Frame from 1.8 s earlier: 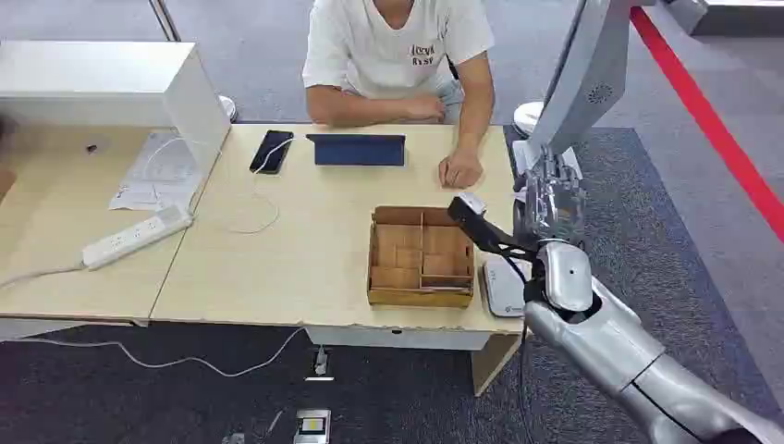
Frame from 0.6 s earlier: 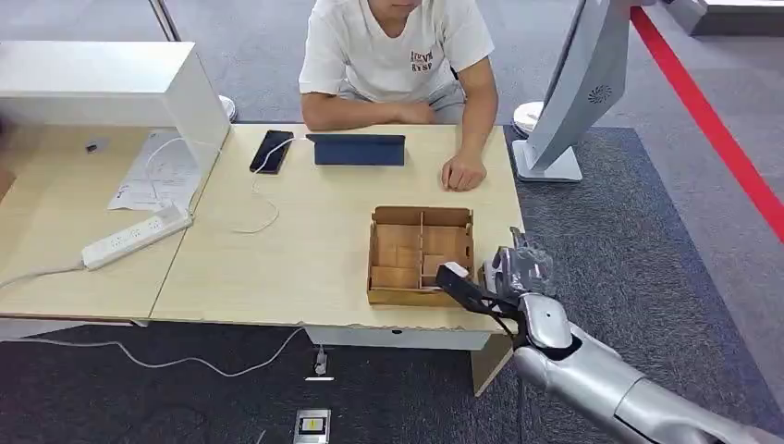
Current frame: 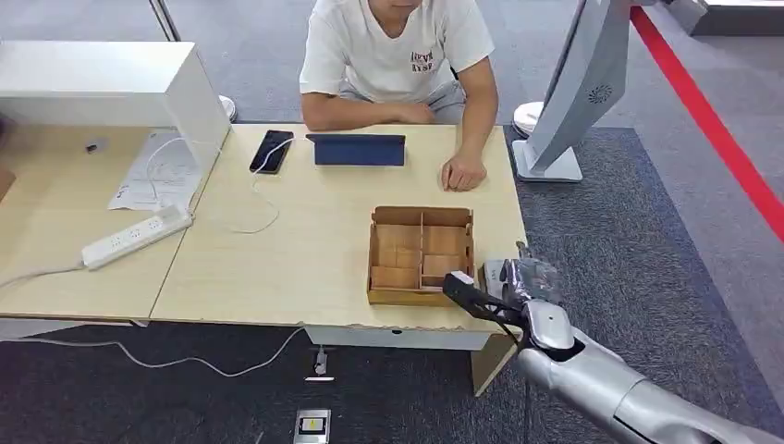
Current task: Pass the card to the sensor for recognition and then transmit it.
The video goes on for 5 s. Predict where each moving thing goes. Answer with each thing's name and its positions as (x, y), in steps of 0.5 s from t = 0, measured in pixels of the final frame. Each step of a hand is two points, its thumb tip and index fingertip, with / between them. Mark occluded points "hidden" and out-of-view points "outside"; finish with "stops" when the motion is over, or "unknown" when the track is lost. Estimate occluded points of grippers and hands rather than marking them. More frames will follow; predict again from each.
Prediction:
small white card: hidden hidden hidden hidden hidden (468, 223) (457, 192) (454, 173) (450, 162) (469, 166) (468, 172)
five-fingered robot hand: (502, 269)/(512, 261) (501, 275)/(511, 266) (500, 275)/(511, 266) (490, 255)/(500, 246) (479, 235)/(490, 226) (469, 215)/(479, 206) (454, 184)/(462, 173) (450, 166)/(456, 154) (448, 186)/(454, 127) (433, 212)/(448, 153) (419, 282)/(456, 209)
human hand on the right: (443, 182)/(450, 189) (442, 183)/(450, 190) (442, 183)/(450, 190) (436, 190)/(450, 196) (430, 197)/(451, 202) (424, 204)/(452, 209) (441, 165)/(459, 176) (442, 151)/(454, 163) (451, 148)/(461, 156) (473, 152)/(481, 161) (491, 183)/(500, 193)

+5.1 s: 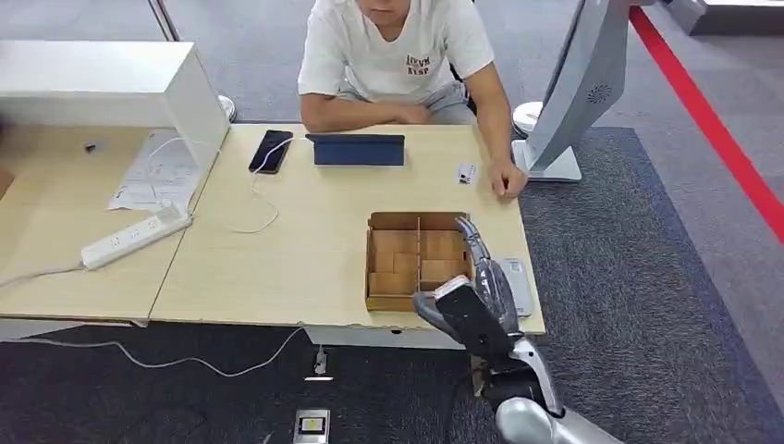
yellow printed card: (443, 293) (443, 293) (443, 293) (443, 293) (443, 293) (443, 293) (443, 293) (443, 292) (443, 291) (442, 267) (436, 236)
five-fingered robot hand: (416, 298)/(458, 221) (437, 313)/(456, 239) (434, 324)/(445, 254) (430, 321)/(434, 251) (432, 316)/(436, 250) (444, 314)/(451, 250) (448, 307)/(456, 256) (446, 298)/(455, 265) (445, 289)/(454, 274) (454, 249)/(461, 235) (448, 215)/(455, 200)
human hand on the right: (495, 190)/(503, 201) (494, 190)/(501, 201) (494, 191)/(500, 201) (494, 191)/(500, 201) (494, 191)/(500, 201) (494, 191)/(500, 201) (494, 191)/(500, 201) (494, 191)/(500, 201) (494, 191)/(500, 201) (494, 191)/(500, 201) (470, 187)/(478, 197)

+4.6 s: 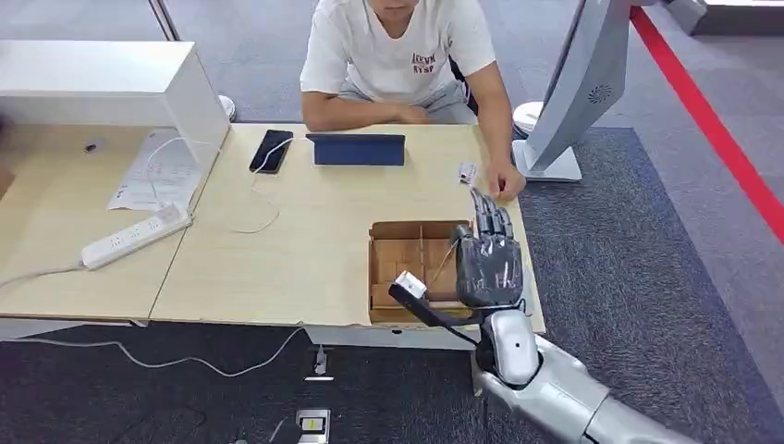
brown cardboard divider box: (423, 272) (423, 272) (423, 272) (423, 272) (423, 272) (423, 272) (423, 268) (423, 266) (423, 266) (424, 262) (426, 250)
yellow printed card: (442, 262) (434, 230) (426, 197) (420, 170) hidden hidden hidden hidden (456, 170) (452, 170) (443, 170)
five-fingered robot hand: (456, 240)/(462, 227) (447, 208)/(454, 194) (437, 176)/(445, 160) (430, 154)/(437, 129) (429, 169)/(428, 108) (449, 178)/(438, 103) (563, 258)/(602, 186) (673, 361)/(726, 306) (710, 432)/(752, 408) outside outside
human hand on the left: (421, 110)/(430, 121) (421, 110)/(430, 121) (421, 110)/(431, 121) (421, 109)/(431, 120) (421, 109)/(431, 120) (426, 110)/(437, 121) (424, 111)/(434, 123) (426, 111)/(435, 123) (439, 119)/(443, 136) (450, 138)/(449, 158) (437, 150)/(445, 160)
human hand on the right: (494, 191)/(500, 201) (464, 187)/(473, 196) (434, 182)/(446, 192) (415, 175)/(429, 185) (438, 162)/(450, 173) (438, 162)/(446, 174) (420, 205)/(429, 225) (420, 207)/(432, 226) (441, 190)/(455, 200) (456, 208)/(472, 218) (455, 201)/(470, 217)

